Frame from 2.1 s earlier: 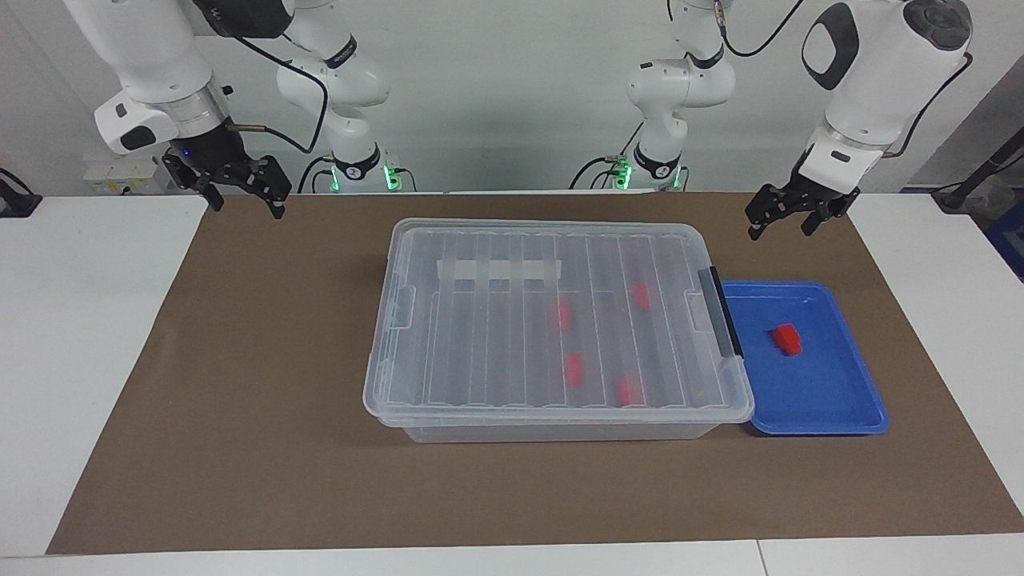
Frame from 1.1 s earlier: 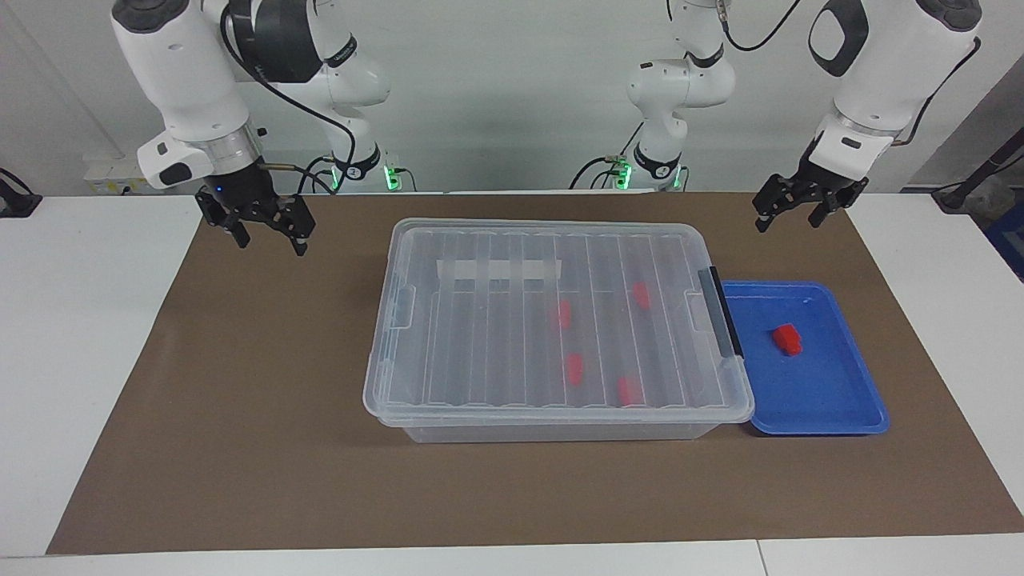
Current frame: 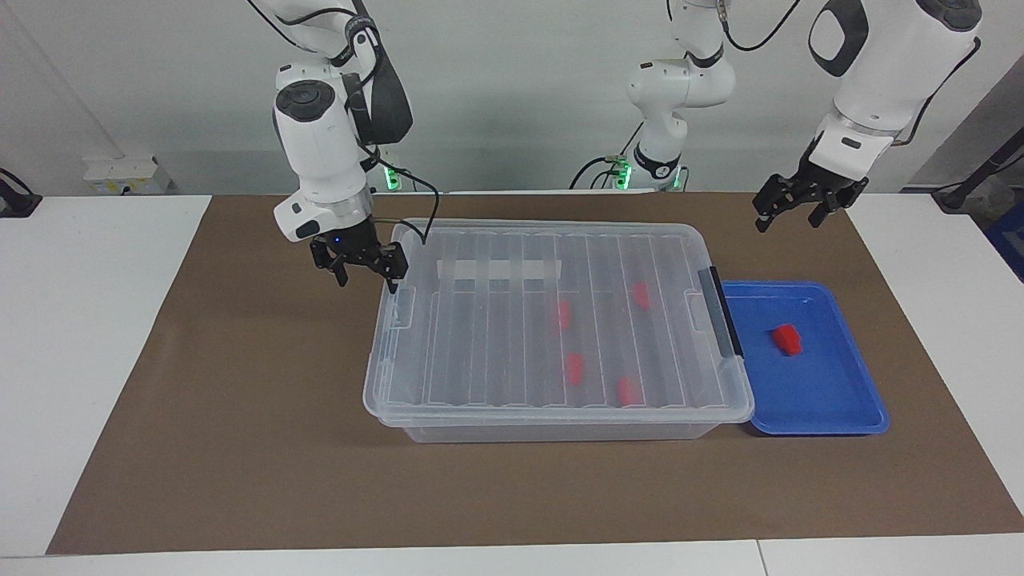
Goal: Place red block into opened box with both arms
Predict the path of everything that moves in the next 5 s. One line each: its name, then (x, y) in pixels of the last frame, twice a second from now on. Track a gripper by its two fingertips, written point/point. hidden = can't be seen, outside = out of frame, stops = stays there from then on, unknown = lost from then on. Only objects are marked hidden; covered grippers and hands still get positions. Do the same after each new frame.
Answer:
clear plastic box lid: (555, 320) (554, 320) (503, 320) (441, 320) (415, 320) stops
red block: (787, 339) (787, 339) (787, 339) (787, 339) (787, 339) (787, 339) (787, 339) (787, 339) (791, 336) (797, 320) (753, 302)
robot's left gripper: (764, 228)/(813, 223) (764, 228)/(813, 223) (770, 246)/(820, 243) (786, 326)/(834, 325) (778, 346)/(824, 348) (781, 344)/(822, 341) (773, 347)/(810, 339) (782, 347)/(798, 344) (786, 346)/(800, 344) (797, 326)/(812, 322) (753, 312)/(765, 304)
robot's right gripper: (346, 283)/(392, 290) (346, 281)/(391, 286) (301, 287)/(348, 288) (234, 292)/(286, 287) (215, 292)/(268, 286) (206, 290)/(259, 285) (211, 266)/(265, 268) (228, 227)/(285, 233) (216, 216)/(273, 225) (215, 219)/(272, 229) (206, 244)/(229, 249)

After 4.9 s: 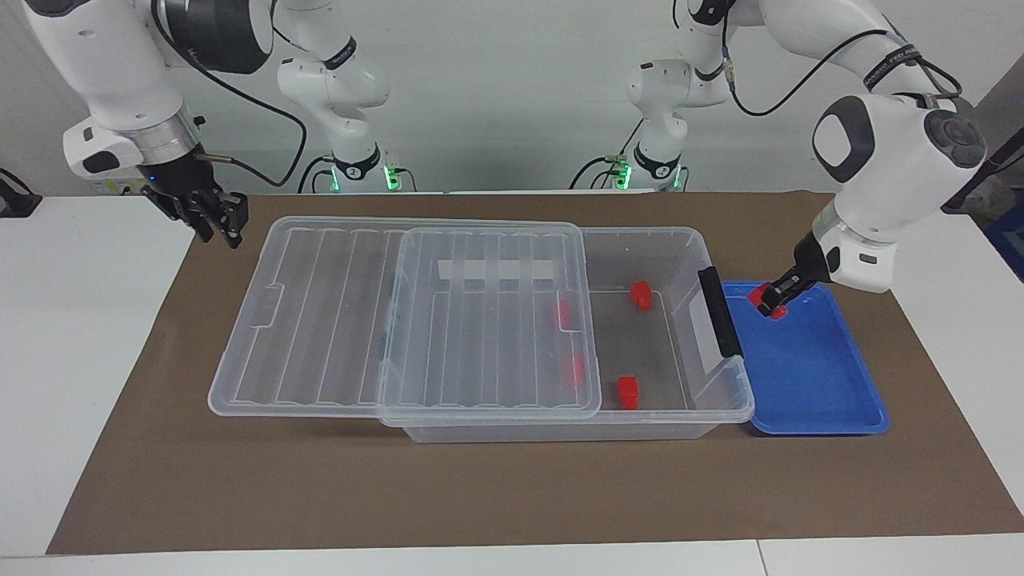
clear plastic box lid: (411, 320) (411, 320) (411, 320) (411, 320) (411, 320) (411, 320) (423, 320) (466, 320) (519, 320) (543, 320) (549, 320)
red block: (768, 301) (680, 309) (651, 326) (637, 339) (631, 345) stops
robot's left gripper: (766, 311)/(778, 303) (668, 315)/(683, 307) (645, 341)/(658, 334) (629, 350)/(642, 345) (625, 357)/(643, 349) (637, 343)/(673, 325) (734, 273)/(781, 257) (780, 225)/(830, 216) (787, 225)/(836, 217) (800, 223)/(852, 219) (795, 208)/(847, 206)
robot's right gripper: (208, 237)/(238, 243) (201, 267)/(201, 267) (197, 286)/(197, 286) (208, 299)/(208, 299) (214, 300)/(214, 300) (218, 300)/(219, 300) (238, 302)/(238, 302) (294, 303)/(295, 303) (352, 296)/(352, 296) (372, 295)/(372, 295) (372, 295)/(373, 295)

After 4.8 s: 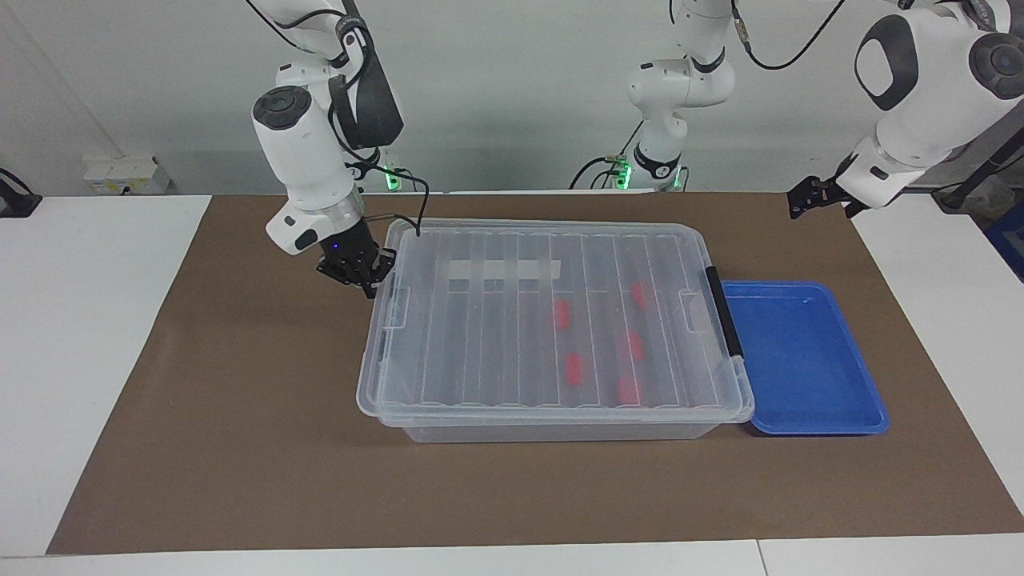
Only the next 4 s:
robot's right gripper: (372, 295)/(373, 295) (372, 295)/(373, 295) (377, 294)/(377, 294) (376, 294)/(376, 294) (295, 280)/(308, 281) (203, 223)/(259, 232) (207, 207)/(265, 217) (215, 207)/(272, 217) (218, 207)/(275, 216)

